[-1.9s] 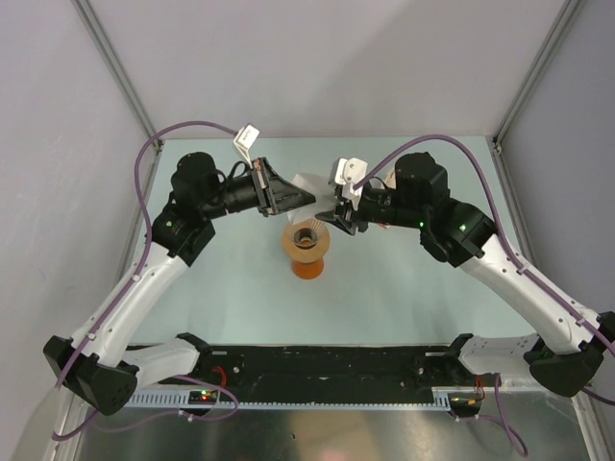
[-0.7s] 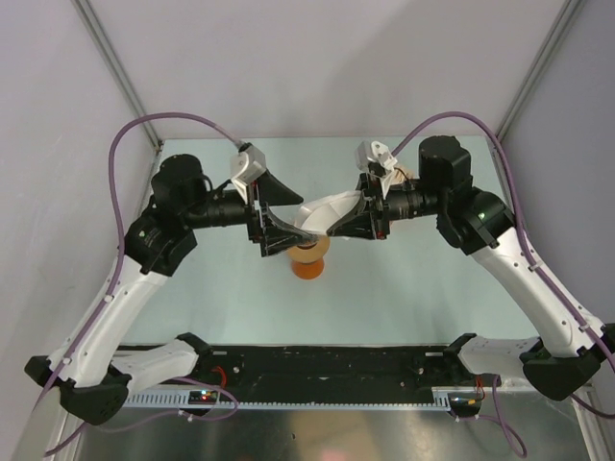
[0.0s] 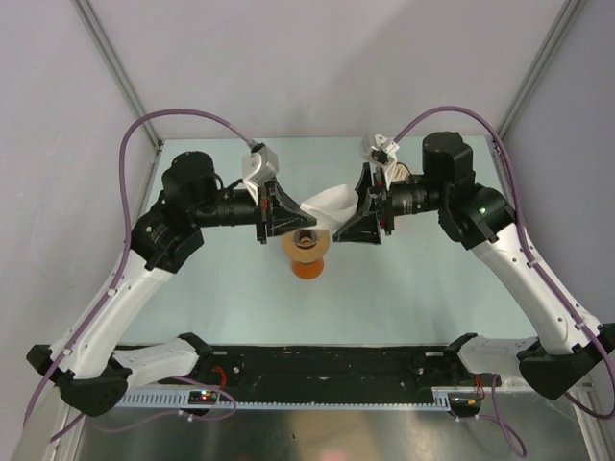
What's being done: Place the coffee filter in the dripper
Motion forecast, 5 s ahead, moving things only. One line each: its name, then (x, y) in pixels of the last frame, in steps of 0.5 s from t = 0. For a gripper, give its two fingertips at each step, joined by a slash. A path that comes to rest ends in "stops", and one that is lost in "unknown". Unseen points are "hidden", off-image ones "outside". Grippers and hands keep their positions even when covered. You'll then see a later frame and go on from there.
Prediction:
white paper coffee filter: (330, 207) (330, 202) (330, 203) (327, 207) (328, 211) (329, 215) (329, 216) (330, 210) (331, 204) (332, 195) (331, 189)
robot's left gripper: (316, 219)/(316, 219) (319, 214)/(319, 214) (315, 197)/(322, 228) (329, 214)/(329, 218) (329, 219)/(329, 219) (329, 221)/(329, 221) (329, 220)/(330, 233) (321, 209)/(325, 234) (324, 208)/(328, 231) (328, 217)/(328, 217) (328, 212)/(328, 212)
robot's right gripper: (333, 236)/(332, 220) (341, 235)/(341, 226) (340, 232)/(340, 232) (336, 238)/(336, 236) (338, 218)/(338, 217) (339, 208)/(339, 204) (338, 191)/(338, 191) (345, 177)/(345, 177) (344, 177)/(344, 177) (349, 178)/(349, 168) (344, 217)/(344, 212)

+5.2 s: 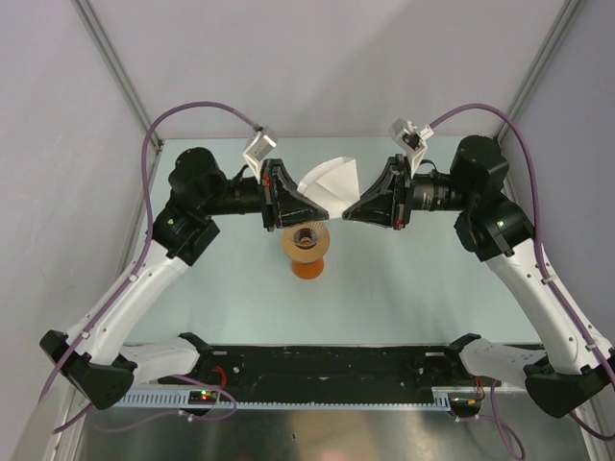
white paper coffee filter: (331, 188) (332, 182) (335, 185) (334, 200) (331, 215) (329, 221) (326, 228) (325, 213) (324, 198) stops
robot's left gripper: (328, 212)/(329, 213) (331, 209)/(331, 211) (322, 211)/(322, 211) (288, 185)/(296, 206) (300, 190)/(304, 207) (306, 193)/(309, 217) (302, 190)/(306, 212) (315, 212)/(317, 229) (318, 208)/(318, 208) stops
robot's right gripper: (343, 213)/(343, 213) (342, 209)/(342, 209) (349, 202)/(349, 202) (354, 217)/(354, 217) (348, 235)/(348, 235) (345, 240)/(345, 240) (346, 246)/(346, 246) (344, 246)/(344, 246) (344, 235)/(352, 204) (337, 228)/(351, 186) (336, 212)/(342, 192)

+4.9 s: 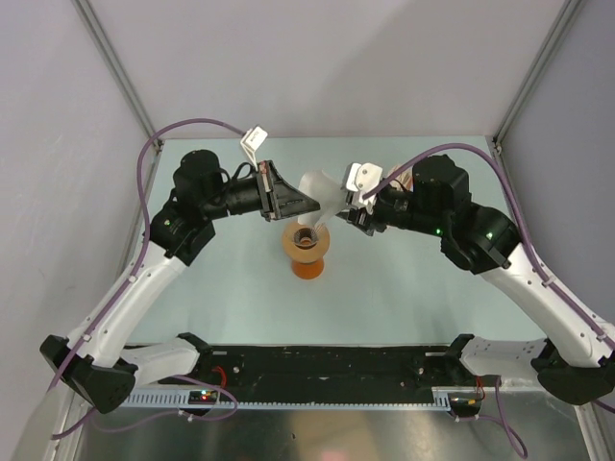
white paper coffee filter: (321, 197) (324, 196) (326, 193) (328, 187) (325, 191) (334, 188) (337, 210) (333, 226) (343, 216) (345, 210) (347, 202)
robot's left gripper: (320, 205)/(320, 205) (321, 207)/(321, 207) (326, 197)/(326, 197) (325, 194)/(325, 194) (326, 195)/(326, 194) (305, 188)/(310, 187) (294, 187)/(300, 219) (317, 202)/(325, 234) (325, 219)/(325, 219) (324, 212)/(324, 212) (324, 206)/(324, 206)
robot's right gripper: (336, 212)/(342, 191) (336, 217)/(344, 190) (331, 219)/(340, 183) (335, 213)/(347, 171) (335, 203)/(341, 179) (347, 192)/(350, 183) (344, 215)/(345, 213) (338, 232)/(338, 232) (345, 232)/(346, 220) (356, 215)/(356, 215) (350, 223)/(352, 213)

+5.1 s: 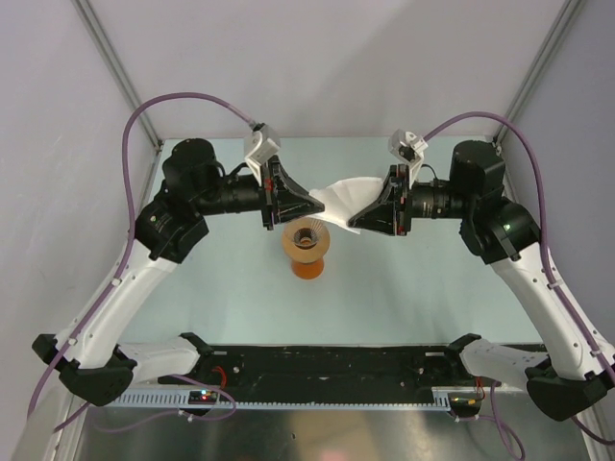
white paper coffee filter: (347, 201) (338, 212) (329, 231) (328, 230) (325, 208) (319, 179) (315, 180) (315, 189) (312, 200) (302, 216) (307, 219)
robot's left gripper: (324, 205)/(324, 205) (293, 173)/(304, 203) (306, 188)/(312, 220) (318, 202)/(321, 224) (323, 211)/(323, 211) (318, 185)/(318, 185) (319, 187)/(319, 187) (314, 192)/(314, 192) (314, 191)/(314, 191) (300, 201)/(300, 201) (297, 214)/(297, 214)
robot's right gripper: (349, 220)/(350, 218) (350, 226)/(350, 226) (344, 239)/(344, 239) (341, 242)/(341, 242) (349, 233)/(352, 207) (334, 208)/(350, 173) (330, 186)/(336, 172) (326, 209)/(339, 174) (328, 206)/(332, 192) (344, 217)/(357, 184) (363, 221)/(382, 193)

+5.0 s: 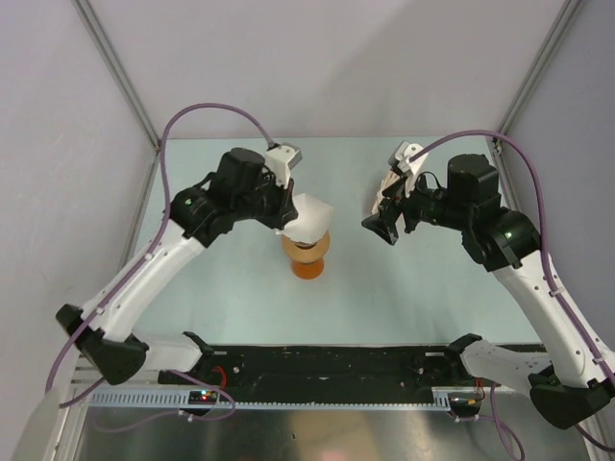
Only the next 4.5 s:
robot's left gripper: (297, 214)/(297, 214) (293, 214)/(306, 219) (261, 192)/(276, 195) (289, 227)/(292, 227) (292, 232)/(294, 232) (292, 233)/(294, 232) (292, 232)/(296, 232) (289, 216)/(299, 217) (256, 191)/(277, 199) (206, 236)/(237, 238)
robot's right gripper: (363, 221)/(382, 193) (359, 222)/(377, 195) (341, 211)/(349, 200) (312, 213)/(314, 211) (308, 221)/(310, 219) (309, 226)/(311, 225) (311, 225)/(313, 224) (306, 226)/(308, 223) (337, 203)/(351, 188) (404, 222)/(430, 216)

